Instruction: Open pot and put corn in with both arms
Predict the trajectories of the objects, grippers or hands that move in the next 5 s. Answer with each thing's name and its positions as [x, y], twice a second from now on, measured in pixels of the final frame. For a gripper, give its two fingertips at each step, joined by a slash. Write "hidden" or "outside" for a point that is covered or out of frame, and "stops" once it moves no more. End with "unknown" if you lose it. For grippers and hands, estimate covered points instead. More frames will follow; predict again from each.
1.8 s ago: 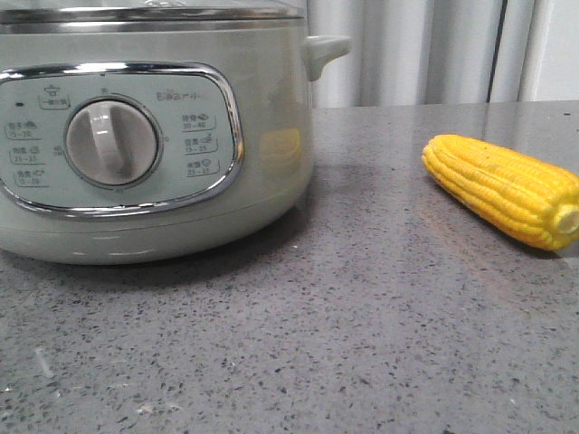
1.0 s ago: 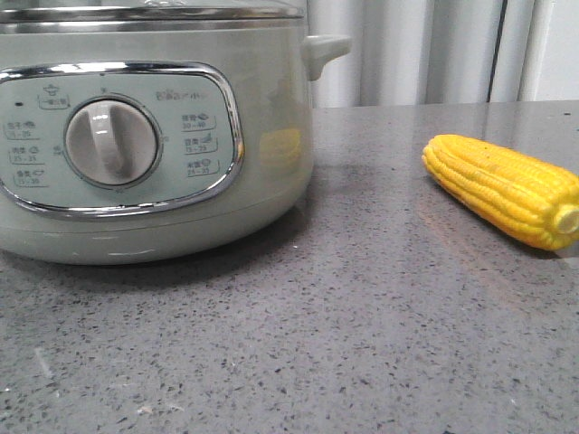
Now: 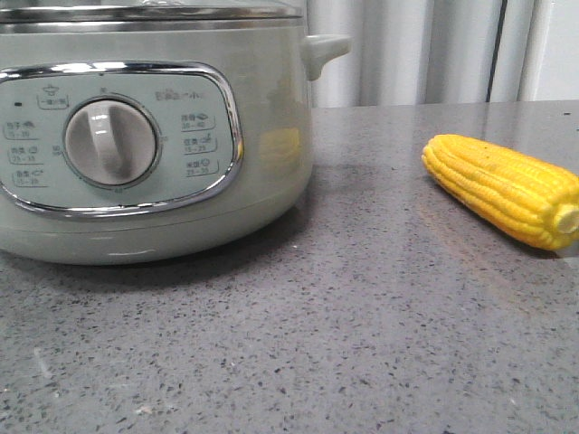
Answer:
right gripper: outside outside outside outside outside outside outside outside outside [520, 110]/[577, 108] [489, 154]/[559, 150]

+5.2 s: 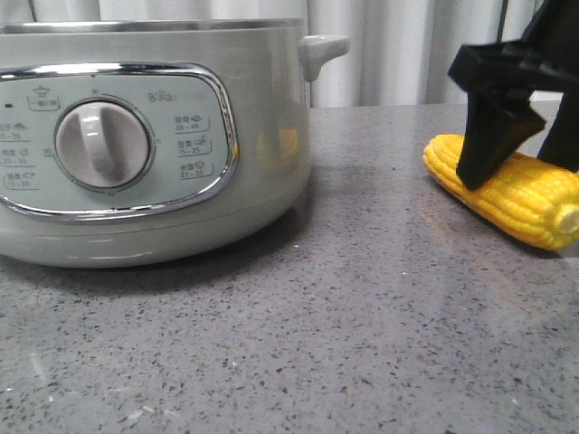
yellow corn cob: [507, 190] [509, 115] hidden hidden hidden hidden hidden hidden hidden hidden hidden
right gripper: [469, 184]/[546, 177] [489, 118]/[554, 110] outside outside outside outside outside outside outside outside outside

